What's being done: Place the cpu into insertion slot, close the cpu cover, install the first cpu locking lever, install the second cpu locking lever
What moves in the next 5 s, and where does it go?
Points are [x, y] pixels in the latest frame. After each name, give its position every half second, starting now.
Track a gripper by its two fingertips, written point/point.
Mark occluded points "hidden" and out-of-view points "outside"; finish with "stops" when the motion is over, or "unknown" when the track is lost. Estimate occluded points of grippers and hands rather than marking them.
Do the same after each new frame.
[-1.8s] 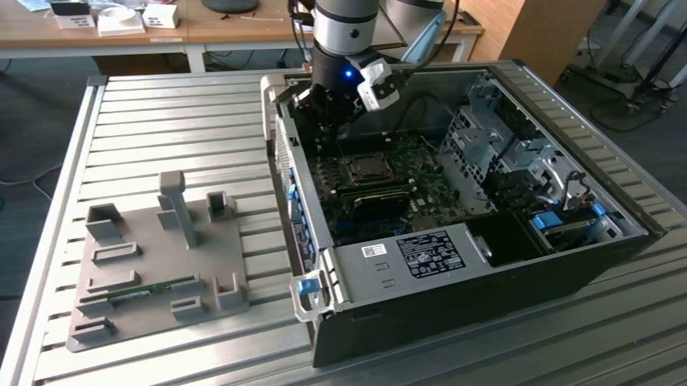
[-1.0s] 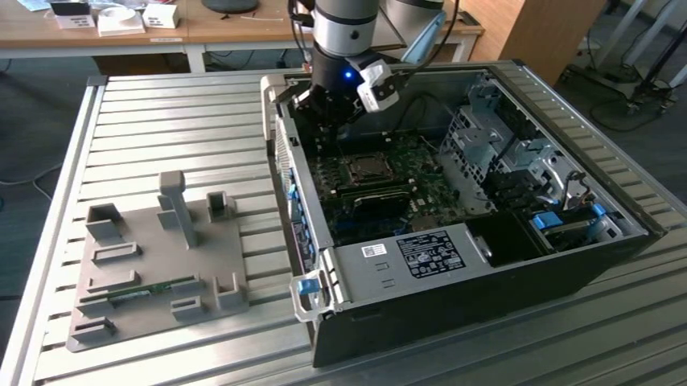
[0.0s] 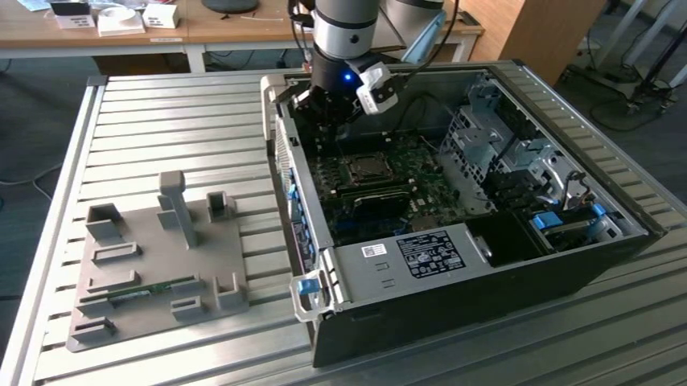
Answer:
gripper: [330, 142]/[330, 142] [329, 138]/[329, 138] [328, 136]/[327, 136] [327, 136]/[327, 136] [327, 136]/[326, 137] [326, 136]/[326, 137] [325, 134]/[325, 134] [327, 134]/[327, 134] [333, 133]/[333, 133] [340, 132]/[340, 132] [348, 131]/[348, 131]

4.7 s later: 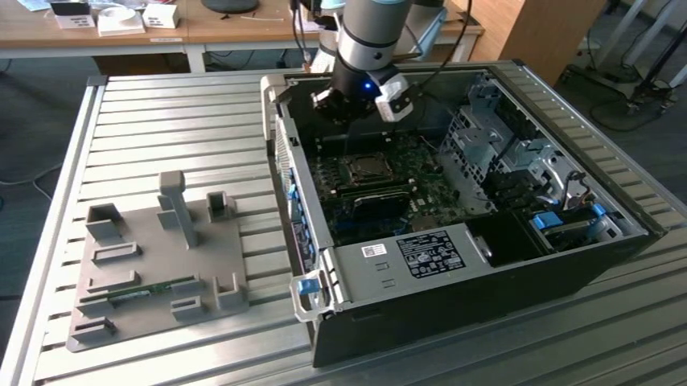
metal CPU locking lever: [347, 143] [357, 145] stops
gripper: [344, 132]/[343, 132] [351, 131]/[351, 131] [352, 131]/[351, 131] [357, 131]/[357, 131] [358, 134]/[358, 134] [360, 137]/[359, 137] stops

